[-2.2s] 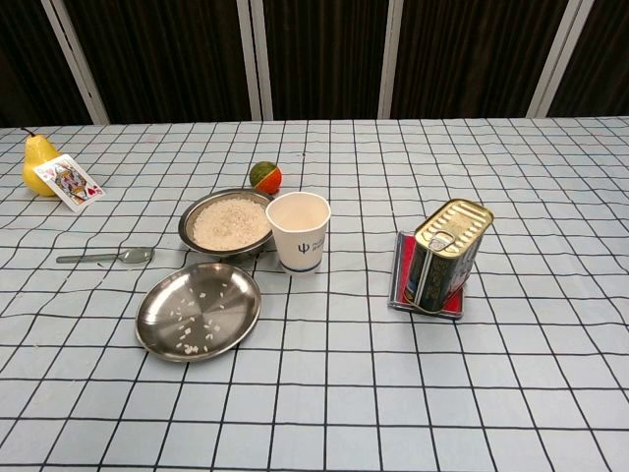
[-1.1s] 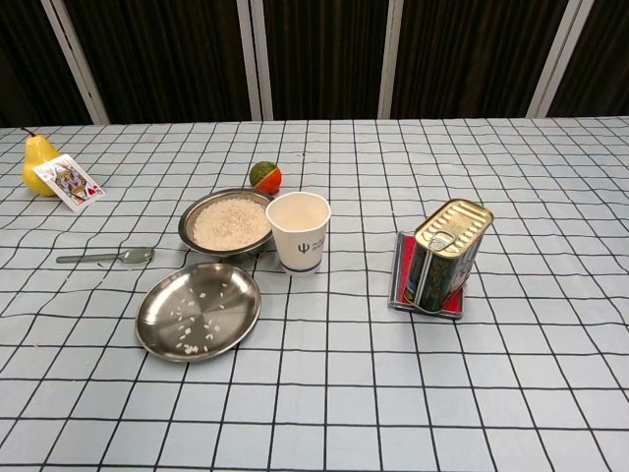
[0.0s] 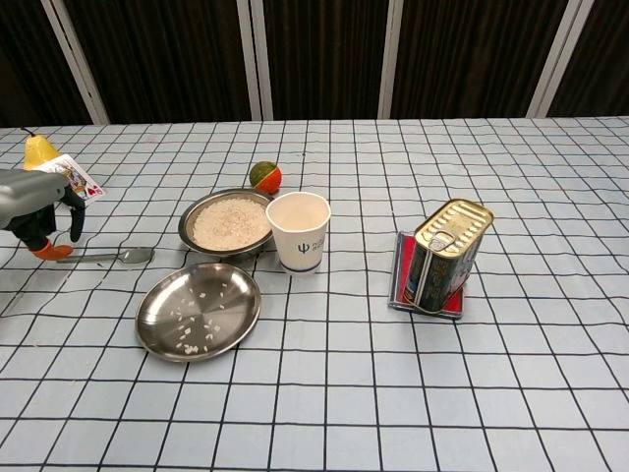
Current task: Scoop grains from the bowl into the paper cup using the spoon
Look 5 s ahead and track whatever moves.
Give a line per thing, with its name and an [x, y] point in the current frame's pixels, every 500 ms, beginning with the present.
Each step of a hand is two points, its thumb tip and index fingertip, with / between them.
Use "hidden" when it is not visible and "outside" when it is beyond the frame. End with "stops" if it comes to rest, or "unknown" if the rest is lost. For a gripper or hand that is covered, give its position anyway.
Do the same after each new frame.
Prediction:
clear plastic spoon: [111, 257] [111, 257] [109, 257] [107, 255] [107, 240] [118, 195] [161, 172] [202, 165] [221, 168] [222, 173] [225, 183]
silver robot hand: [71, 250]/[75, 240] [81, 260]/[84, 251] [80, 263]/[83, 254] [79, 260]/[80, 253] [76, 238]/[79, 230] [86, 190]/[89, 181] [129, 160]/[134, 152] [176, 141]/[183, 134] [201, 142]/[209, 135] [206, 145]/[215, 139] [212, 155]/[221, 149]

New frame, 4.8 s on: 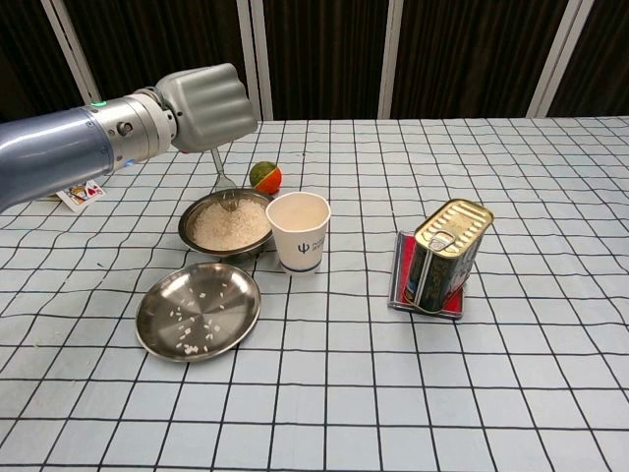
clear plastic spoon: [221, 175] [231, 195] [234, 215] [233, 224] [229, 214] [219, 206] [204, 196] [223, 175] [261, 168] [288, 183] [303, 180]
silver robot hand: [208, 147]/[217, 141] [218, 167]/[227, 161] [215, 194]/[223, 188] [211, 206]/[218, 199] [203, 199]/[209, 191] [187, 193]/[192, 184] [172, 185]/[176, 177] [190, 165]/[194, 156] [228, 155]/[233, 146] [257, 161]/[264, 153] [283, 148]/[292, 140]

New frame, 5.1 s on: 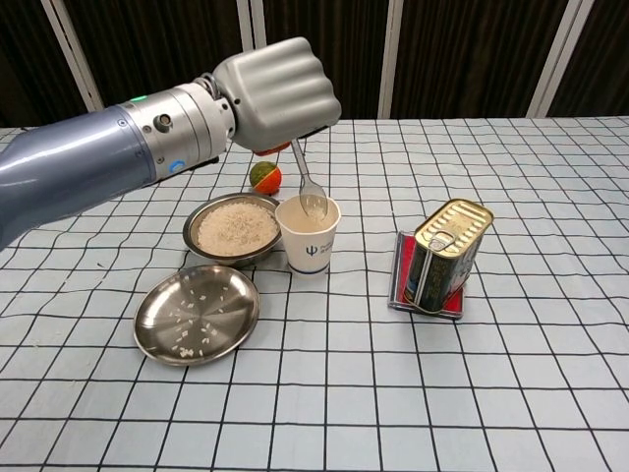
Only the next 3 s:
clear plastic spoon: [306, 178] [316, 161] [308, 166] [266, 180] [213, 229] [185, 282] [185, 282]
silver robot hand: [288, 145]/[298, 137] [306, 124]/[316, 118] [297, 130]/[308, 124] [241, 150]/[249, 143] [178, 219]/[186, 203] [152, 289]/[164, 259] [107, 237]/[128, 195]

